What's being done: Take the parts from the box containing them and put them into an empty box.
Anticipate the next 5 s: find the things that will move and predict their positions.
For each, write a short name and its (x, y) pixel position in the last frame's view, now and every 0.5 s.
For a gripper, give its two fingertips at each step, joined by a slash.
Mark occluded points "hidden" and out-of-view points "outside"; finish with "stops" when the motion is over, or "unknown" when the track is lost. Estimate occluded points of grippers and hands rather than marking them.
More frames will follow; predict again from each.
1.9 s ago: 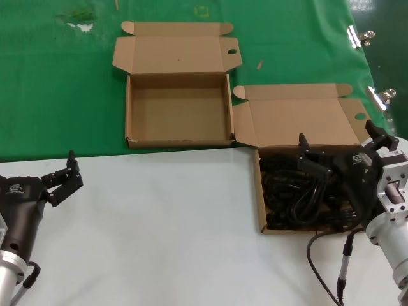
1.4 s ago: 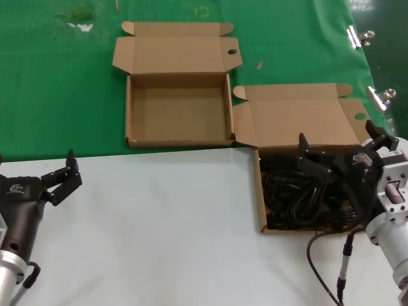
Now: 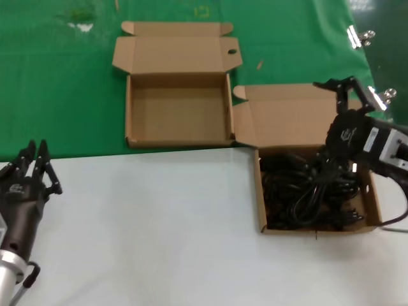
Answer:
bundled black power cord: (314, 193) (314, 193) (314, 192) (313, 192) (313, 192) (312, 190) (306, 179) (299, 167) (289, 152) (256, 129) (213, 115)
robot's right gripper: (288, 155)/(314, 88) (331, 225)/(304, 164) (346, 201)/(307, 160) (338, 193)/(300, 159) (329, 196)/(298, 167) (322, 198)/(304, 179) (316, 192)/(308, 183) (311, 178)/(308, 173) (291, 150)/(289, 143) (254, 131)/(252, 124) (210, 115)/(208, 109)

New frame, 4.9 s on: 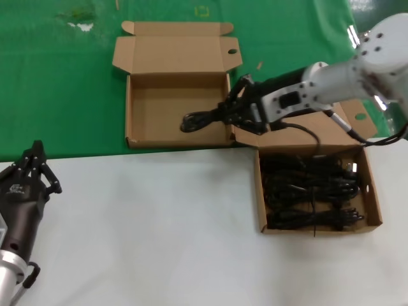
bundled black power cord: (219, 116) (189, 108) (184, 108) (182, 110) (175, 112) (166, 113) stops
robot's left gripper: (35, 142)/(40, 142) (35, 142)/(40, 142) (35, 142)/(40, 142) (35, 142)/(40, 142) (35, 142)/(40, 142) (35, 142)/(40, 142) (35, 142)/(40, 142) (35, 142)/(40, 142) (34, 142)/(41, 142) (25, 143)/(49, 143) (11, 146)/(60, 146)
robot's right gripper: (218, 118)/(216, 112) (188, 110)/(185, 104) (181, 110)/(179, 104) (180, 113)/(178, 107) (181, 115)/(177, 106) (186, 120)/(177, 96) (199, 116)/(185, 74) (215, 98)/(203, 46) (221, 95)/(211, 39) (214, 104)/(210, 47) (205, 123)/(218, 68)

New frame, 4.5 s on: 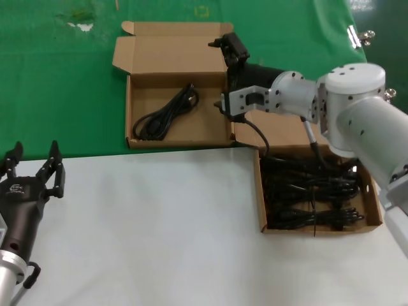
robot's left gripper: (25, 143)/(49, 143) (11, 146)/(60, 146) outside/(68, 150) outside/(71, 152) stops
robot's right gripper: (214, 104)/(210, 47) (205, 123)/(218, 68) (212, 133)/(243, 86) (236, 138)/(283, 102) (275, 138)/(334, 117) (302, 136)/(366, 124) stops

